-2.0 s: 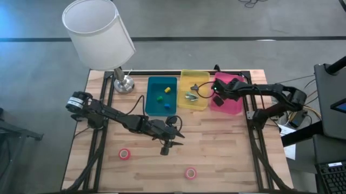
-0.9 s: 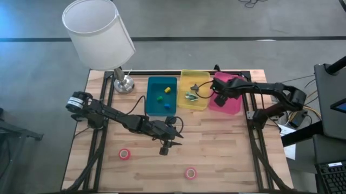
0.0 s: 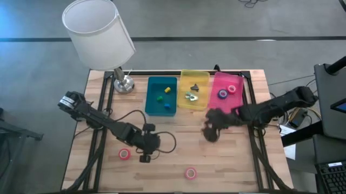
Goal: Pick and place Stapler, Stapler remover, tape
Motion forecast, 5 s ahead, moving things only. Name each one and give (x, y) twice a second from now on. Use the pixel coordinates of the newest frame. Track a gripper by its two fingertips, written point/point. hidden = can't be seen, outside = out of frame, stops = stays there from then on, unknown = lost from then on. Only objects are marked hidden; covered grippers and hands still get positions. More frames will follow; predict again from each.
robot's left gripper: (159, 143)/(158, 149) (142, 145)/(142, 150) (142, 144)/(142, 150) (143, 145)/(142, 150) (143, 145)/(143, 150) (148, 145)/(147, 150) (153, 147)/(153, 152) stops
robot's right gripper: (202, 129)/(204, 124) (195, 165)/(195, 159) (195, 175)/(197, 167) (191, 174)/(194, 166) (193, 166)/(194, 162) (205, 145)/(206, 144) (219, 108)/(220, 107) (227, 93)/(228, 92) (226, 99)/(228, 97) (224, 104)/(228, 101) (219, 103)/(223, 100)

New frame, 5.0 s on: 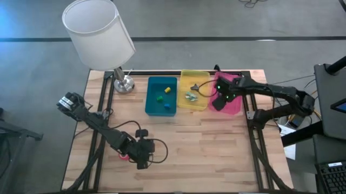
red tape roll: (124, 154) hidden hidden hidden hidden (154, 142) (164, 141) (165, 142) (166, 143) (166, 144) (168, 140)
robot's left gripper: (153, 148)/(153, 154) (128, 145)/(129, 149) (120, 148)/(121, 152) (123, 149)/(124, 153) (129, 150)/(130, 151) (155, 136)/(156, 138) (163, 134)/(164, 136) (164, 135)/(165, 136) (165, 137)/(166, 138) (166, 139)/(167, 141) (166, 133)/(167, 134)
robot's right gripper: (219, 103)/(223, 100) (200, 120)/(202, 115) (194, 126)/(195, 121) (194, 127)/(195, 122) (190, 128)/(192, 123) (176, 144)/(175, 141) (170, 153)/(169, 150) (172, 153)/(170, 151) (171, 153)/(169, 149) (172, 152)/(170, 148) (170, 151)/(167, 147)

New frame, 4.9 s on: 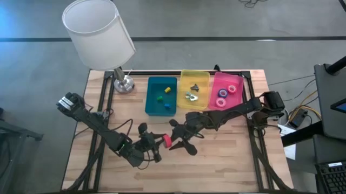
red tape roll: (167, 141) (170, 138) (174, 136) (177, 134) hidden hidden hidden hidden (230, 98) stops
robot's left gripper: (166, 133)/(167, 135) (167, 133)/(168, 135) (167, 136)/(168, 137) (167, 135)/(170, 141) (167, 135)/(170, 141) (167, 134)/(170, 140) (168, 130)/(171, 136) (166, 129)/(169, 134) (152, 119)/(154, 124) (145, 124)/(146, 129) (140, 120)/(140, 125)
robot's right gripper: (170, 151)/(167, 147) (168, 149)/(166, 145) (169, 148)/(168, 146) (176, 141)/(176, 140) (206, 103)/(207, 102) (222, 99)/(223, 98) (224, 102)/(227, 100) (232, 106)/(236, 104) (220, 111)/(222, 108) (217, 131)/(215, 125) (220, 133)/(217, 128)

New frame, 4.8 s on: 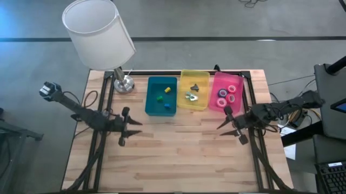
robot's left gripper: (142, 126)/(142, 131) (137, 114)/(136, 119) stops
robot's right gripper: (220, 135)/(217, 130) (220, 130)/(217, 124) (220, 129)/(218, 125) (219, 130)/(217, 125) (219, 129)/(217, 124) (217, 123)/(216, 119) (214, 116)/(214, 111) (217, 113)/(217, 110) (218, 117)/(218, 114) stops

